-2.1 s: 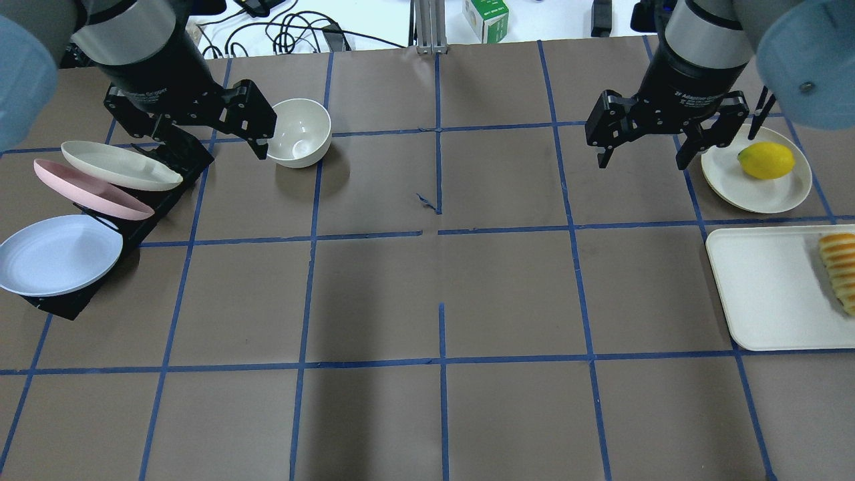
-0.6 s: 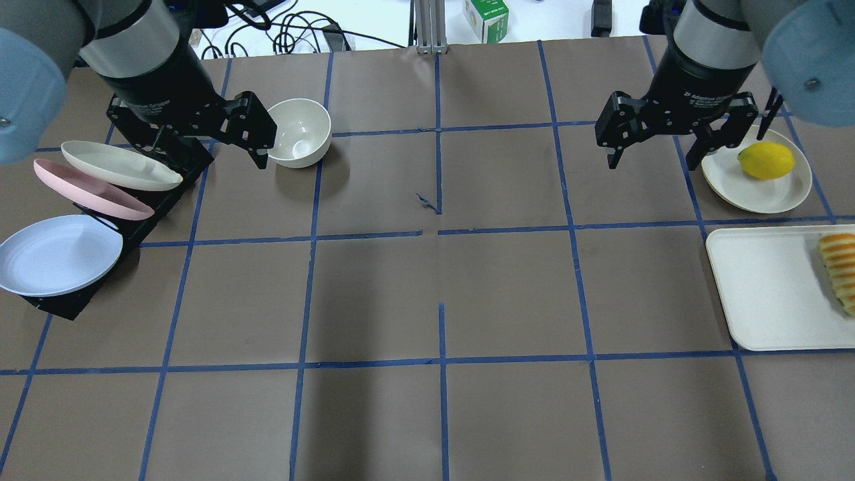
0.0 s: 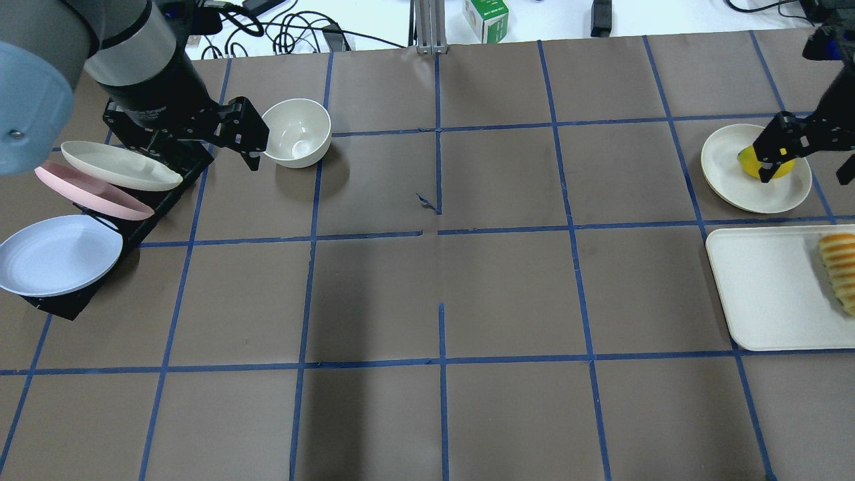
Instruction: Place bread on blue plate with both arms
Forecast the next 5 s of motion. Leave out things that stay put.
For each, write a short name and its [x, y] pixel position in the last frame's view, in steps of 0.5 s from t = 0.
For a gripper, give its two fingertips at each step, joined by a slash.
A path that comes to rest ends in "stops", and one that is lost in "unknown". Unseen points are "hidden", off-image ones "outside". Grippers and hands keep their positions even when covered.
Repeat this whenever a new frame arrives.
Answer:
blue plate: [59, 255] [59, 255] [59, 255] [59, 255] [59, 255] [59, 255] [59, 255] [57, 255] [53, 253] [49, 251] [37, 248]
ridged golden bread: [844, 273] [844, 273] [844, 273] [842, 274] [841, 275] [844, 257] [849, 237] [829, 213] [763, 186] [698, 158] [638, 139]
robot's left gripper: [178, 164]/[249, 165] [44, 181]/[116, 168] outside/[9, 219] outside/[5, 244] outside/[24, 259] outside/[23, 268] outside/[16, 278] outside/[13, 279] [1, 288]/[9, 282] [5, 286]/[5, 286] outside
robot's right gripper: [767, 179]/[839, 181] [824, 203]/outside [844, 230]/outside [835, 254]/outside [825, 263]/outside [848, 262]/outside outside [836, 185]/[842, 185] [763, 130]/[770, 130] [692, 118]/[699, 119] [632, 117]/[639, 118]

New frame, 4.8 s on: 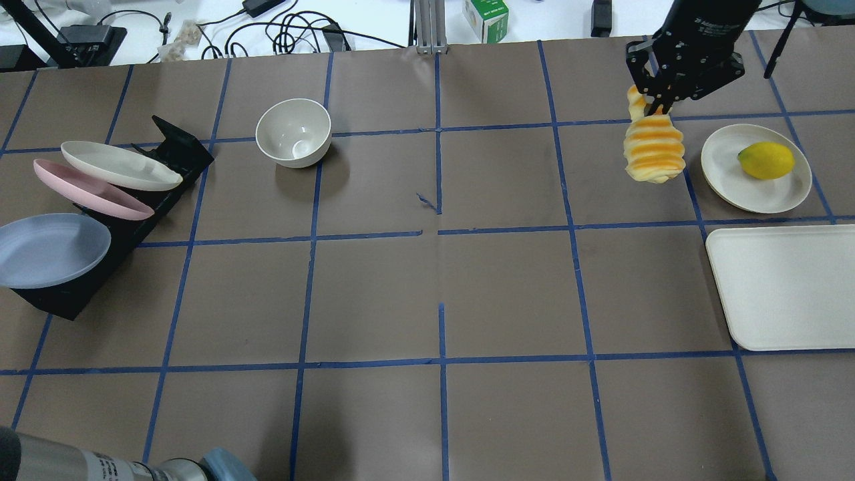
blue plate: [47, 250] [22, 246] [47, 252] [244, 206] [384, 223] [428, 245] [440, 254] stops
ridged golden bread: [653, 139] [611, 141] [591, 146] [584, 153] [583, 161] [582, 163] [579, 169] [542, 187] [490, 208] [451, 235] [442, 254]
robot's left gripper: outside outside outside [188, 221]/[188, 221] [334, 239]/[334, 239] [379, 257]/[379, 257] [389, 262]/[398, 259] [325, 210]/[370, 194] [221, 162]/[281, 156] [175, 134]/[244, 133] [205, 138]/[272, 136]
robot's right gripper: [649, 117]/[657, 118] [606, 118]/[613, 119] [588, 124]/[594, 125] [582, 129]/[588, 130] [579, 138]/[585, 138] [578, 139]/[585, 140] [575, 145]/[581, 146] [543, 160]/[549, 161] [489, 183]/[495, 184] [440, 212]/[445, 212] [440, 235]/[445, 235]

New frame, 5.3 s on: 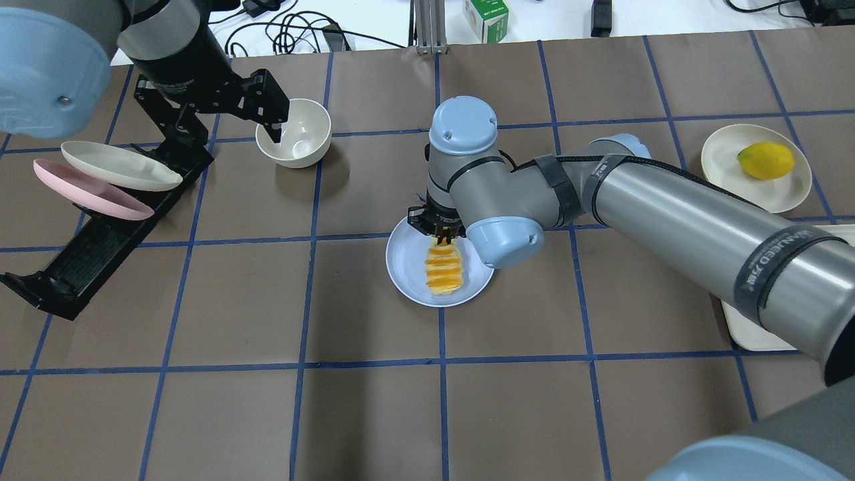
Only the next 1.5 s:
robot's left gripper: [209, 139]/[276, 137] [190, 133]/[259, 132] stops
robot's right gripper: [441, 240]/[446, 240] [422, 231]/[461, 234] [427, 208]/[477, 213] [500, 164]/[559, 171]

